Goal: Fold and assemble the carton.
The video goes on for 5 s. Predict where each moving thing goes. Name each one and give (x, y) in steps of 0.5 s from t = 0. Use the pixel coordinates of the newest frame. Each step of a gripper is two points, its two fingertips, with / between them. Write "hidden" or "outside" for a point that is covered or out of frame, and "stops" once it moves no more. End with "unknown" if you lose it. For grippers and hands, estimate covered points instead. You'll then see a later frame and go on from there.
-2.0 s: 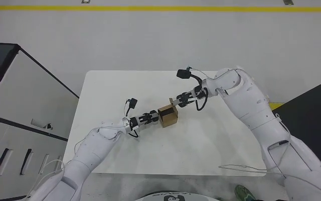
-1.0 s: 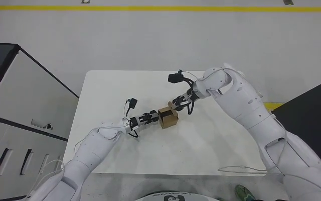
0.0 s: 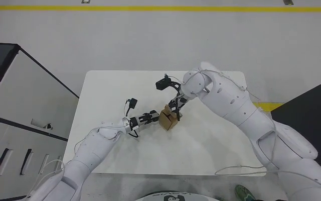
brown cardboard carton: (169, 118) (170, 118) (170, 117) (171, 115) (172, 114) (173, 113) stops

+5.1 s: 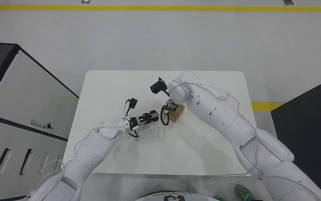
robot's right gripper: (169, 110)/(172, 107) (171, 103)/(171, 103) (172, 106)/(172, 106) (168, 109)/(169, 109) (168, 110)/(168, 110) (168, 109)/(168, 109) (168, 110)/(168, 110) (168, 109)/(168, 109) (169, 111)/(169, 111) (168, 111)/(168, 111) (167, 103)/(177, 105)

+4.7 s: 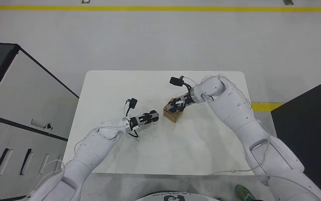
robot's left gripper: (159, 114)/(159, 114) (159, 114)/(159, 114) (159, 114)/(159, 114) (159, 114)/(159, 114) (154, 115)/(160, 112) (153, 112)/(165, 122) (154, 109)/(174, 124) (157, 110)/(177, 125) (159, 107)/(180, 123) (159, 105)/(180, 120) (161, 105)/(182, 119)
robot's right gripper: (168, 109)/(169, 109) (175, 99)/(182, 103) (181, 99)/(185, 103) (228, 97)/(211, 104) (233, 95)/(214, 103) stops

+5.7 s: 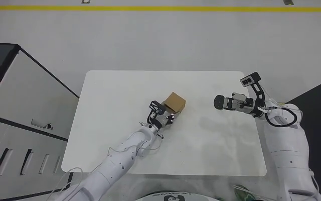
brown cardboard carton: (175, 104) (174, 102) (172, 102) (162, 105) (160, 105) (158, 105) (161, 108) (165, 110) (169, 109) (169, 100) (170, 90)
robot's left gripper: (166, 103)/(179, 112) (168, 102)/(181, 114) (162, 96)/(175, 110) (152, 97)/(165, 118) (150, 93)/(163, 120) (149, 92)/(160, 123) (149, 92)/(160, 123) (159, 91)/(167, 130) (161, 88)/(169, 129) (165, 76)/(172, 117) (161, 68)/(168, 109)

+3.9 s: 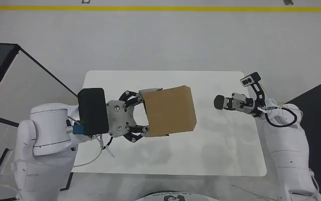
brown cardboard carton: (169, 111) (169, 102) (170, 92) (170, 82) (175, 80) (169, 82) (158, 81) (146, 72) (141, 76) (139, 80) (142, 76)
robot's left gripper: (162, 90)/(168, 131) (165, 78)/(172, 119) (161, 67)/(167, 108) (161, 62)/(168, 101) (166, 64)/(169, 96) (161, 75)/(160, 93) (151, 77)/(153, 91) (132, 57)/(151, 91) (127, 56)/(148, 93) (127, 63)/(147, 102) (126, 64)/(147, 103)

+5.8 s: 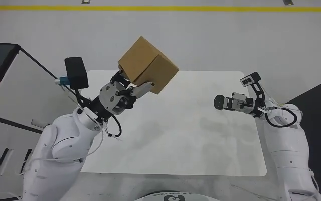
brown cardboard carton: (147, 65) (143, 60) (146, 66) (149, 74) (141, 64) (143, 66) (148, 71) (150, 76) (149, 78) (146, 77) (143, 75)
robot's left gripper: (137, 62)/(152, 82) (135, 60)/(142, 71) (140, 67)/(142, 73) (149, 76)/(142, 80) (143, 70)/(131, 67) (148, 78)/(124, 62) (152, 82)/(128, 63) (158, 92)/(132, 66) (159, 98)/(133, 70) (158, 101)/(131, 71) (156, 100)/(130, 69)

